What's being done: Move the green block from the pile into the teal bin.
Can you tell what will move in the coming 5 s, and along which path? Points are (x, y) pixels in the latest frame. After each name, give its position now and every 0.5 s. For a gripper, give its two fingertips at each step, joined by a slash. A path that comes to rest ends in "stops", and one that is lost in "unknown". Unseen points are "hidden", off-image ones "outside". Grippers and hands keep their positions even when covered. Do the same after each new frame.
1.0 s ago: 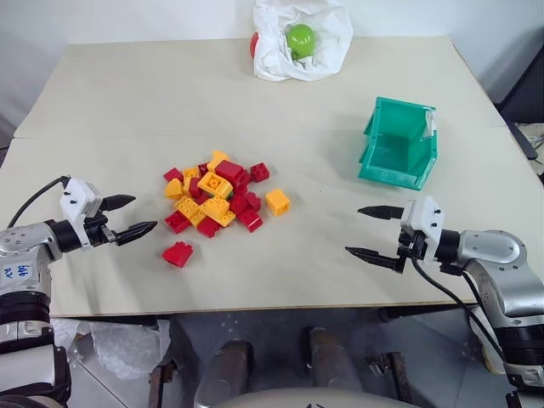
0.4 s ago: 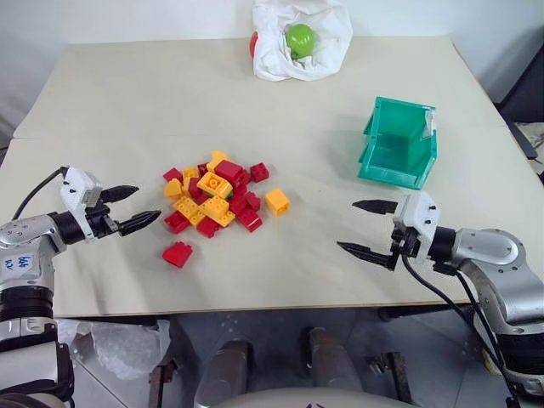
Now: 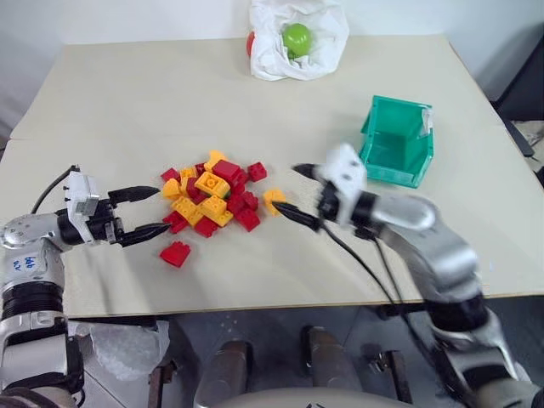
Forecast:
green block: hidden hidden (202, 203) (202, 198) (206, 196) (210, 195) (213, 192) (215, 184) (218, 175) (329, 170) (394, 127)
long yellow block: (216, 211) (202, 214) (196, 224) (198, 239) (204, 241) (208, 240) (210, 239) (206, 240) (202, 242) (214, 239) (212, 238)
wide yellow block: (212, 184) (199, 187) (195, 178) (211, 171) (220, 168) (224, 167) (225, 167) (222, 167) (218, 167) (230, 165) hidden
large red block: (226, 171) hidden hidden (219, 154) (225, 153) (229, 152) hidden hidden (221, 154) (235, 151) hidden
curved yellow block: (216, 161) (202, 163) (199, 161) (200, 155) (205, 153) (210, 152) (212, 151) (207, 152) (203, 153) (216, 150) (214, 150)
left gripper: (160, 190)/(171, 224) (153, 179)/(167, 216) (152, 181)/(167, 219) (157, 177)/(173, 214) (160, 179)/(175, 216) (159, 183)/(176, 220) (159, 188)/(176, 224) (165, 187)/(182, 224) (171, 187)/(189, 224) (235, 179)/(246, 220) (286, 140)/(303, 179)
right gripper: (292, 167)/(271, 202) (205, 180)/(201, 201) (200, 182)/(196, 198) (209, 173)/(208, 180) (221, 176)/(220, 189) (232, 177)/(231, 202) (225, 171)/(221, 202) (227, 168)/(221, 194) (229, 165)/(220, 186) (339, 161)/(327, 181) (416, 109)/(401, 127)

